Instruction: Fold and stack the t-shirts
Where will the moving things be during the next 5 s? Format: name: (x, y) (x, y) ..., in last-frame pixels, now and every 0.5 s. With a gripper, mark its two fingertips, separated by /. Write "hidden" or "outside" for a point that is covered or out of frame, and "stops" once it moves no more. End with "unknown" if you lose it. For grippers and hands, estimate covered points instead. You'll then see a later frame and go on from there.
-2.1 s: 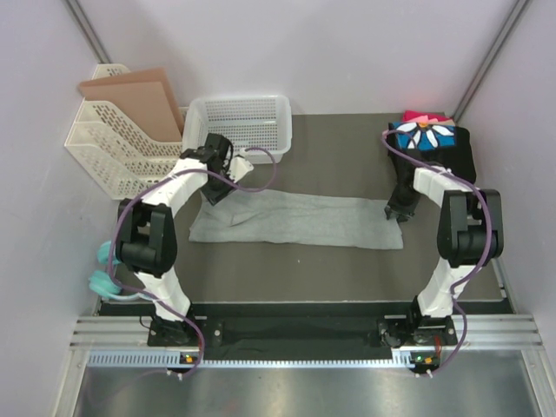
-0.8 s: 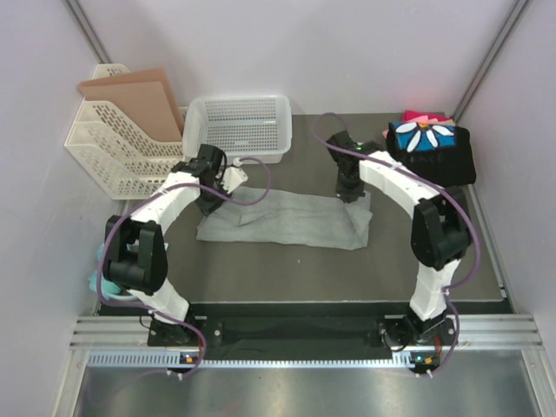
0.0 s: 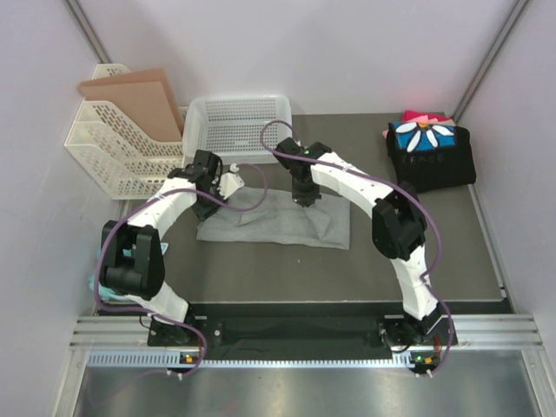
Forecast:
grey t-shirt: (275, 218) (273, 218) (270, 218) (270, 218) (270, 218) (270, 218) (276, 218) (299, 214) (321, 207) (303, 210) (297, 210)
robot's left gripper: (197, 207)/(204, 218) (197, 207)/(204, 217) (196, 208)/(204, 219) (196, 211)/(203, 222) (194, 209)/(201, 219) (193, 206)/(202, 217) (193, 206)/(201, 217) (191, 207)/(200, 217) (188, 204)/(197, 215) (183, 208)/(192, 219) (179, 210)/(188, 221)
robot's right gripper: (306, 205)/(306, 205) (294, 213)/(295, 213) (277, 210)/(284, 209) (276, 208)/(297, 207) (339, 207)/(358, 213) (330, 221)/(344, 227) (329, 225)/(330, 225) (376, 208)/(376, 208) (366, 190)/(367, 190) (313, 187)/(314, 187) (293, 194)/(293, 194)

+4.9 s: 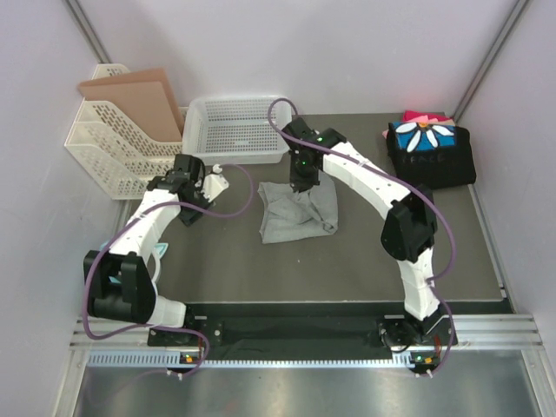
grey t-shirt: (299, 209) (293, 212) (287, 215) (282, 217) (282, 217) (282, 217) (282, 217) (283, 218) (286, 220) (289, 221) (291, 222)
robot's left gripper: (180, 210)/(189, 221) (178, 210)/(187, 221) (177, 210)/(187, 221) (178, 215)/(187, 226) (178, 206)/(189, 217) (244, 199)/(251, 213) (257, 210)/(262, 222) (240, 248)/(244, 260) (254, 194)/(260, 208) (254, 221)/(260, 234) (254, 203)/(262, 212)
robot's right gripper: (297, 191)/(297, 191) (280, 202)/(280, 202) (267, 214)/(268, 214) (236, 223)/(249, 222) (259, 202)/(273, 205) (279, 202)/(292, 208) (282, 206)/(293, 213) (283, 206)/(293, 213) (285, 207)/(295, 214) (295, 214)/(308, 220) (305, 210)/(317, 215)

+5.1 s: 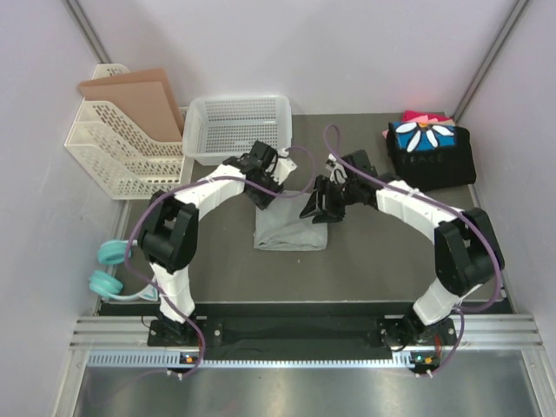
robot's left gripper: (259, 198)/(267, 207) (258, 199)/(266, 207) (255, 198)/(263, 206) (254, 197)/(262, 205) (237, 181)/(247, 188) (224, 159)/(236, 167) (230, 154)/(243, 165) (289, 204)/(296, 214) (266, 233)/(273, 243) (252, 252)/(259, 261) (260, 204)/(268, 214)
robot's right gripper: (301, 217)/(312, 221) (287, 229)/(297, 234) (289, 241)/(297, 245) (266, 237)/(275, 241) (252, 242)/(260, 246) (252, 226)/(262, 231) (298, 179)/(308, 186) (301, 194)/(311, 200) stops

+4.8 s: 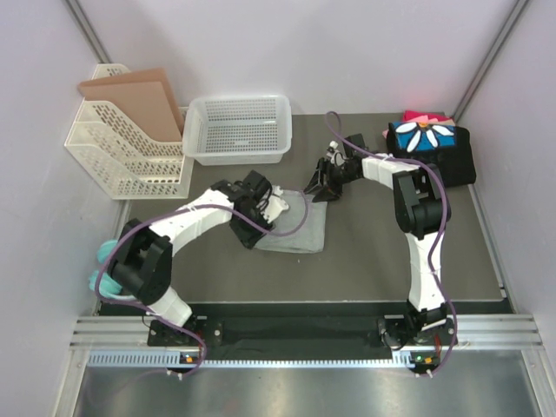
grey t-shirt: (289, 222) (289, 222) (289, 222) (289, 222) (288, 223) (288, 224) (288, 224) (288, 224) (283, 234) (260, 254) (243, 258)
robot's left gripper: (245, 238)/(252, 248) (290, 213)/(296, 223) (326, 227)/(331, 238) (325, 232)/(330, 242) (314, 243)/(319, 254) (310, 250)/(314, 262) (306, 248)/(310, 260) (311, 257)/(311, 257) (295, 269)/(295, 269) (220, 269)/(220, 269) (205, 237)/(206, 248)
robot's right gripper: (304, 194)/(313, 201) (307, 194)/(317, 200) (318, 178)/(327, 185) (317, 184)/(327, 191) (317, 184)/(327, 191) (316, 185)/(325, 192) (312, 187)/(322, 194) (311, 194)/(318, 198) (310, 197)/(317, 202) (310, 199)/(320, 206) (298, 211)/(307, 218)

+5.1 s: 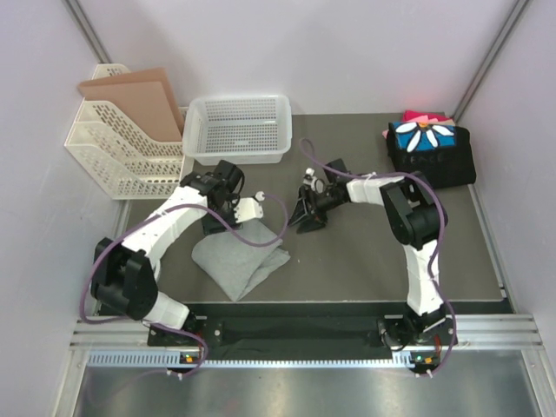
grey t-shirt: (241, 257) (241, 257) (240, 256) (240, 256) (239, 256) (238, 255) (237, 252) (305, 184) (356, 136) (402, 130) (423, 146)
robot's left gripper: (210, 219)/(212, 233) (215, 224)/(218, 235) (214, 226)/(218, 239) (221, 236)/(224, 249) (231, 244)/(233, 256) (235, 250)/(237, 261) (216, 175)/(230, 194) (177, 176)/(197, 192) (174, 188)/(195, 203) (172, 198)/(193, 212) (173, 199)/(193, 212)
robot's right gripper: (288, 226)/(297, 232) (275, 239)/(284, 244) (264, 246)/(273, 250) (261, 250)/(270, 253) (257, 249)/(265, 254) (256, 252)/(257, 252) (257, 248)/(258, 248) (312, 178)/(313, 179) (360, 126)/(360, 126) (418, 115)/(418, 116) (440, 153)/(444, 160)

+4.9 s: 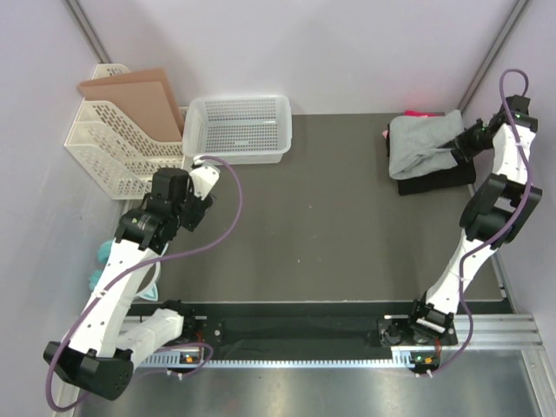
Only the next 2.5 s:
grey t-shirt: (423, 145) (426, 156) stops
robot's left gripper: (173, 198)/(193, 212) (174, 199)/(194, 213) (174, 198)/(196, 213) (179, 196)/(203, 212) (179, 197)/(205, 214) (178, 198)/(208, 213)
robot's right gripper: (439, 150)/(440, 153) (456, 161)/(475, 183) (435, 117)/(449, 138) (406, 136)/(418, 154) (398, 117)/(414, 135) (334, 133)/(362, 127)

